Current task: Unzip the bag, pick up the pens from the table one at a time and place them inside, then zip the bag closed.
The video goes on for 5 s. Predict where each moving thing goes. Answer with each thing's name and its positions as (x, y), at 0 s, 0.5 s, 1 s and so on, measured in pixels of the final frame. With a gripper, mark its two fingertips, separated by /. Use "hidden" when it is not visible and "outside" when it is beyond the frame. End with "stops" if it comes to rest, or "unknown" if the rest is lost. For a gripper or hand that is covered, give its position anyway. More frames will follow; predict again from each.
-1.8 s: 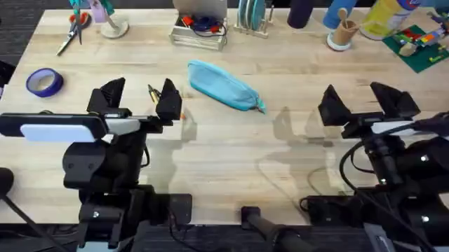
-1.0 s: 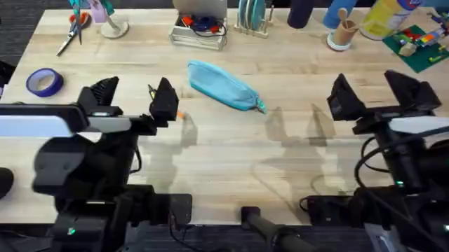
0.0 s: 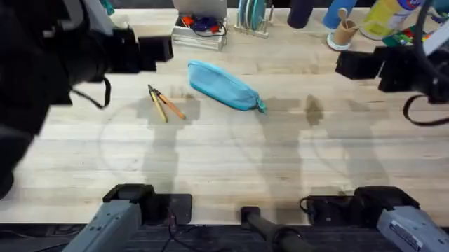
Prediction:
robot's left gripper: (114, 43)/(158, 43) (127, 46)/(166, 46) (134, 57)/(171, 57) (134, 67)/(171, 66) (146, 54)/(178, 62) (158, 39)/(182, 51) (166, 27)/(182, 37) (167, 15)/(179, 39) (169, 19)/(178, 42) (174, 33)/(181, 51) (174, 32)/(181, 50)
robot's right gripper: (344, 56)/(386, 56) (328, 58)/(366, 57) (324, 61)/(361, 61) stops

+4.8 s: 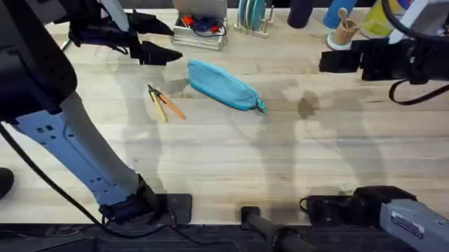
robot's left gripper: (174, 33)/(181, 50) (174, 31)/(181, 49) (175, 25)/(182, 44) (190, 35)/(192, 60) (197, 58)/(194, 83) (201, 64)/(198, 87) (202, 60)/(199, 83) (202, 58)/(200, 81) (202, 65)/(201, 68) stops
robot's right gripper: (324, 62)/(361, 61) (324, 62)/(361, 61) (324, 61)/(361, 60) (325, 60)/(361, 59) (325, 60)/(361, 59) (325, 60)/(361, 59) (325, 60)/(361, 59) (325, 60)/(361, 59) (325, 60)/(361, 59) (324, 63)/(361, 62) (316, 64)/(349, 63)

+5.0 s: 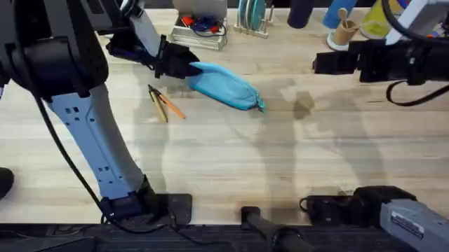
robot's right gripper: (316, 64)/(349, 63) (294, 84)/(316, 72) (274, 102)/(291, 88) (260, 109)/(274, 93) (254, 109)/(267, 93) (254, 106)/(265, 93) (252, 108)/(261, 96) (256, 102)/(256, 102) (256, 103)/(256, 103) (257, 93)/(257, 93) (257, 86)/(257, 86)

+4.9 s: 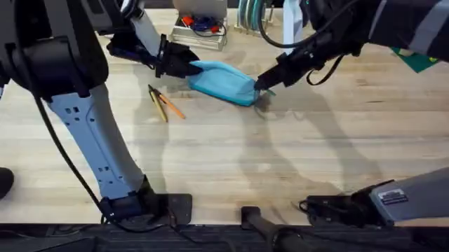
robot's right gripper: (257, 86)/(257, 86) (257, 85)/(257, 85) (255, 73)/(255, 73) (240, 76)/(240, 76) (237, 71)/(237, 71) (232, 67)/(233, 66) (223, 67)/(223, 67) (215, 65)/(215, 65) (205, 64)/(205, 64) (199, 62)/(199, 62) (194, 62)/(194, 62)

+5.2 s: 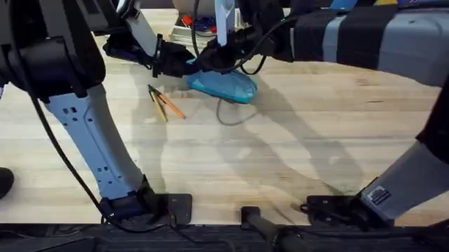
robot's left gripper: (200, 66)/(200, 66) (198, 65)/(198, 65) (198, 65)/(198, 65) (199, 65)/(199, 66) (199, 65)/(199, 65) (199, 65)/(199, 65) (199, 65)/(199, 65) (202, 55)/(200, 77) (202, 54)/(200, 78) (183, 45)/(181, 67) (176, 29)/(173, 58)
robot's right gripper: (193, 60)/(193, 60) (192, 61)/(192, 61) (192, 63)/(192, 62) (193, 67)/(193, 67) (178, 77)/(195, 59) (193, 58)/(216, 41) (234, 70)/(256, 53) (242, 74)/(264, 53) stops

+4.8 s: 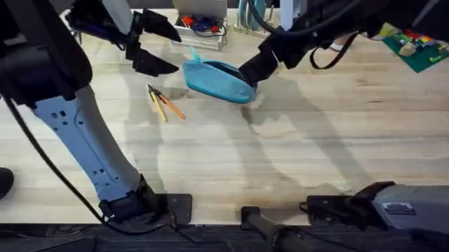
robot's left gripper: (180, 39)/(178, 64) (170, 19)/(171, 47) (162, 16)/(170, 34) (161, 21)/(171, 30) (164, 30)/(177, 37) (155, 60)/(178, 74) (151, 70)/(175, 83) stops
robot's right gripper: (241, 72)/(263, 50) (241, 72)/(263, 50) (241, 72)/(263, 50) (241, 72)/(263, 50) (242, 72)/(263, 50) (246, 69)/(268, 48) (261, 69)/(261, 69) (260, 82)/(260, 82) (251, 84)/(251, 84) (247, 83)/(247, 83) (243, 91)/(248, 75)

